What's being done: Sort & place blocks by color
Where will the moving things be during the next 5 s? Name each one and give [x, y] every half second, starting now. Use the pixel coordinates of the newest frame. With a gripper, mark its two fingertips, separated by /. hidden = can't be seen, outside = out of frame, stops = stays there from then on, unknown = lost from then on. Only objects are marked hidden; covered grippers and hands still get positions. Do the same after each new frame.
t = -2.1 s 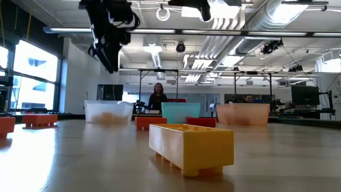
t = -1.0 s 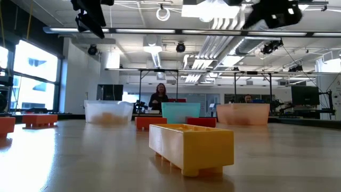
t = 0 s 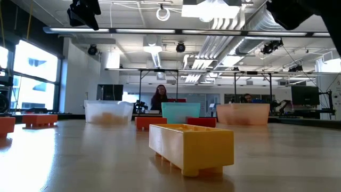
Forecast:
orange block: hidden hidden hidden hidden hidden hidden hidden [276, 101] [218, 87] [180, 79] [177, 82]
robot's left gripper: [97, 29]/[98, 16] [99, 30]/[101, 18] [99, 30]/[101, 18] [99, 30]/[101, 18] [99, 30]/[101, 18] [99, 30]/[101, 18] [99, 30]/[101, 18] [101, 32]/[102, 21] [103, 33]/[102, 24] stops
robot's right gripper: outside outside outside outside outside outside outside [295, 113]/[307, 115] [209, 84]/[219, 89] [171, 76]/[178, 82] [172, 80]/[177, 84]

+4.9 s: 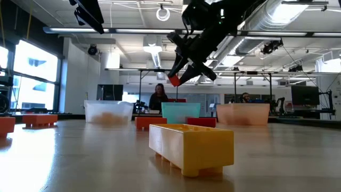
orange block: [174, 80] [189, 89] [189, 103] [190, 117] [190, 119] stops
robot's left gripper: [103, 33]/[102, 24] [102, 33]/[102, 24] [102, 33]/[102, 24] [98, 29]/[97, 17] [81, 24]/[75, 10] [41, 6]/outside outside outside outside outside outside
robot's right gripper: [170, 78]/[175, 83] [185, 89]/[190, 92] [187, 97]/[191, 98] [185, 96]/[194, 99] [180, 76]/[188, 79] [172, 61]/[181, 66] [171, 55]/[180, 61] [177, 34]/[186, 42] [184, 39]/[193, 45] stops

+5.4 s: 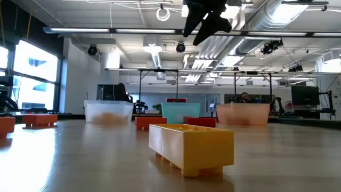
red block: hidden hidden hidden [19, 10] hidden hidden hidden hidden hidden hidden [150, 1]
robot's left gripper: outside outside outside [44, 13]/outside outside outside outside outside outside outside outside
robot's right gripper: [185, 37]/[194, 44] [186, 33]/[194, 41] [171, 3]/[178, 18] outside outside outside outside outside outside outside outside

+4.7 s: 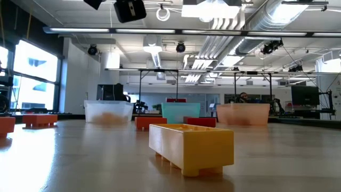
red block: hidden [150, 1] [176, 33] [199, 53] [219, 67] [234, 80] [236, 91] [239, 102] [240, 111] [241, 117] [241, 117]
robot's left gripper: outside outside [155, 21]/[152, 4] [159, 43]/[159, 31] [156, 53]/[159, 47] [152, 55]/[157, 52] [151, 56]/[155, 53] [149, 57]/[154, 54] [150, 56]/[154, 54] [149, 56]/[154, 55] [147, 50]/[151, 48]
robot's right gripper: outside outside [171, 29]/[173, 32] [197, 59]/[200, 60] [219, 72]/[221, 73] [231, 82]/[233, 82] [233, 94]/[236, 94] [233, 105]/[236, 105] [241, 108]/[243, 108] [241, 109]/[245, 109] [240, 99]/[245, 98]

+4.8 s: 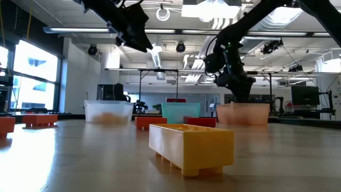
orange block: [151, 124] [151, 124] [151, 124] [151, 124] [151, 124] [151, 124] [151, 124] [151, 124] [151, 124] [153, 121] [163, 105]
robot's left gripper: [147, 51]/[152, 49] [141, 54]/[145, 51] [140, 55]/[145, 47] [143, 57]/[148, 49] [145, 83]/[149, 77] [148, 104]/[152, 101] [149, 110]/[153, 109] [146, 114]/[150, 114] [145, 121]/[148, 122] [145, 128]/[147, 130] [158, 109]/[160, 108]
robot's right gripper: [242, 104]/[246, 104] [237, 87]/[242, 87] [233, 69]/[239, 70] [228, 62]/[234, 64] [225, 58]/[232, 60] [225, 56]/[232, 59] stops

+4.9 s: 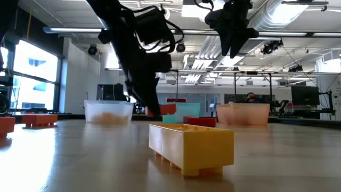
orange block: [161, 110] [170, 88] [171, 78] [170, 87] [170, 99] [171, 113] stops
robot's left gripper: [156, 115]/[157, 115] [169, 90]/[172, 88] [170, 82]/[174, 79] [168, 92]/[172, 89] [169, 100]/[173, 96] [170, 98]/[177, 92] [168, 80]/[174, 73] [140, 59]/[143, 53] [117, 37]/[119, 29] [111, 30]/[110, 21] [108, 25]/[106, 14]
robot's right gripper: [224, 56]/[231, 59] [211, 53]/[218, 56] [202, 50]/[209, 54] [203, 51]/[210, 55] [203, 51]/[210, 55] [203, 51]/[209, 55] [202, 49]/[209, 54] [205, 45]/[211, 51] [214, 37]/[223, 47] [247, 34]/[257, 44] [290, 28]/[290, 38]

